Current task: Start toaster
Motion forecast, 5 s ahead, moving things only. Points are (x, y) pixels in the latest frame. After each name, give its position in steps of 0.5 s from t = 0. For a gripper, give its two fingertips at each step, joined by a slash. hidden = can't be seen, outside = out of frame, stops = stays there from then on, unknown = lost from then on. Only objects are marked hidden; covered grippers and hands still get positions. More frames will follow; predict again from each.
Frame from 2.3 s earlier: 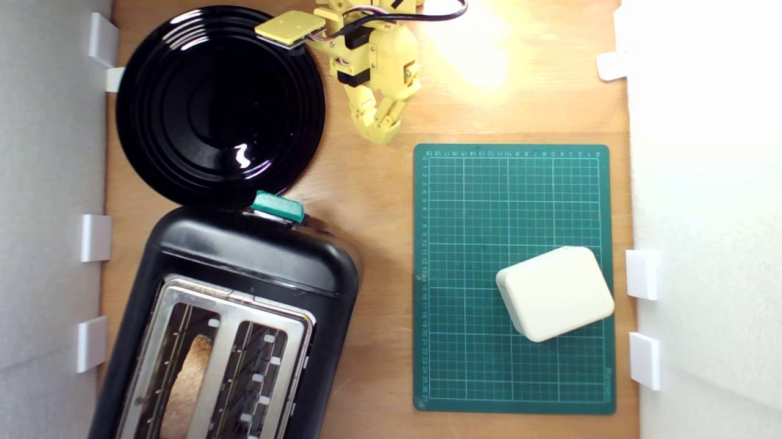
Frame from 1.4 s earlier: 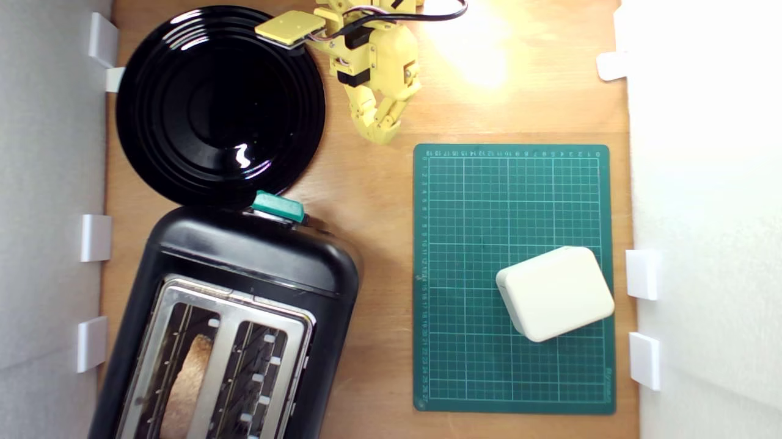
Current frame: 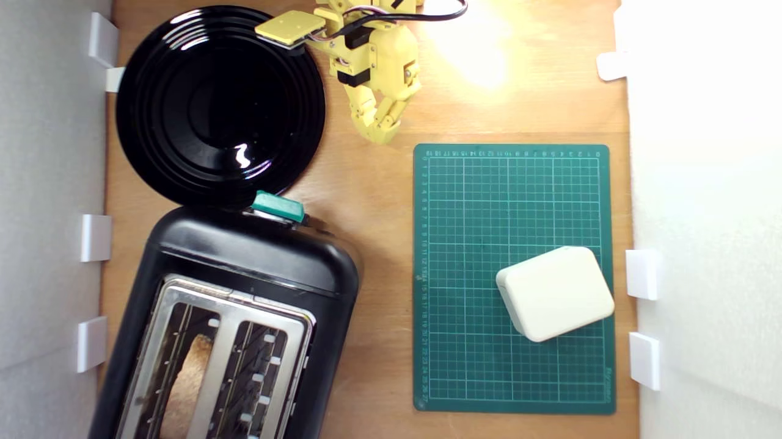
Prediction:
yellow robot gripper: (374, 140)/(381, 141) (369, 136)/(376, 137) (354, 139)/(362, 140) (331, 154)/(340, 156) (307, 171)/(316, 173) (283, 186)/(292, 188) (268, 202)/(277, 205) (265, 211)/(274, 213) (263, 215)/(273, 218) (266, 213)/(275, 215) (276, 212)/(285, 215)

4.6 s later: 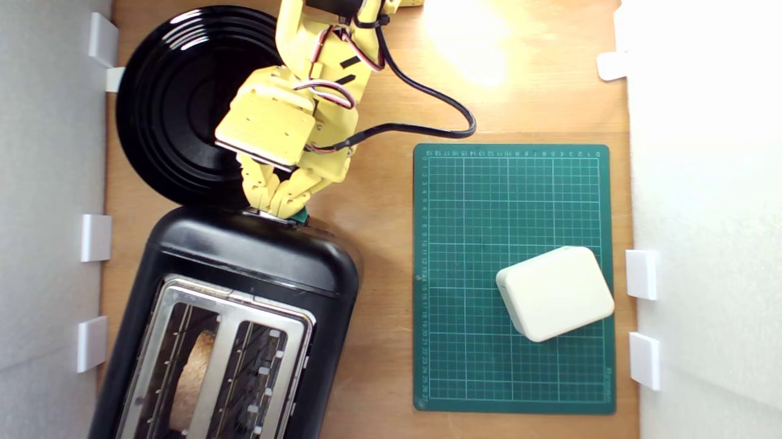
yellow robot gripper: (266, 212)/(276, 215) (278, 212)/(287, 215) (286, 214)/(294, 216) (288, 218)/(296, 220) (288, 220)/(297, 222) (287, 220)/(296, 222) (286, 220)/(295, 222) (285, 220)/(294, 222) (285, 220)/(293, 222) (283, 216)/(291, 219) (279, 211)/(288, 214)

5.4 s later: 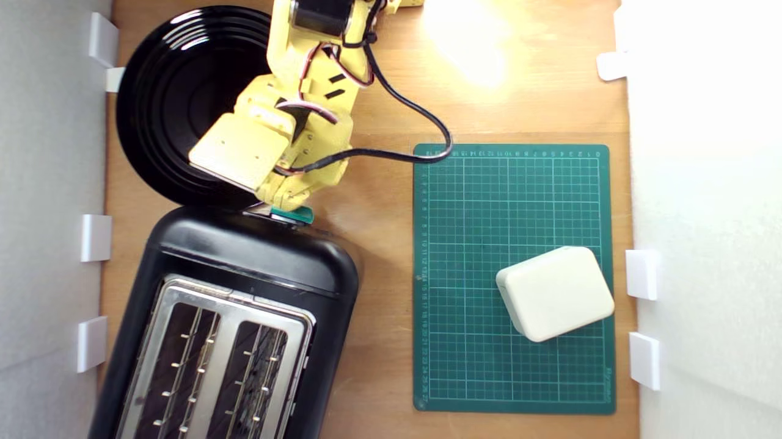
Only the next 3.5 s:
yellow robot gripper: (276, 207)/(285, 210) (286, 172)/(295, 175) (306, 143)/(314, 146) (316, 136)/(325, 139) (330, 138)/(339, 141) (353, 141)/(362, 143) (374, 140)/(382, 141) (381, 139)/(390, 140)

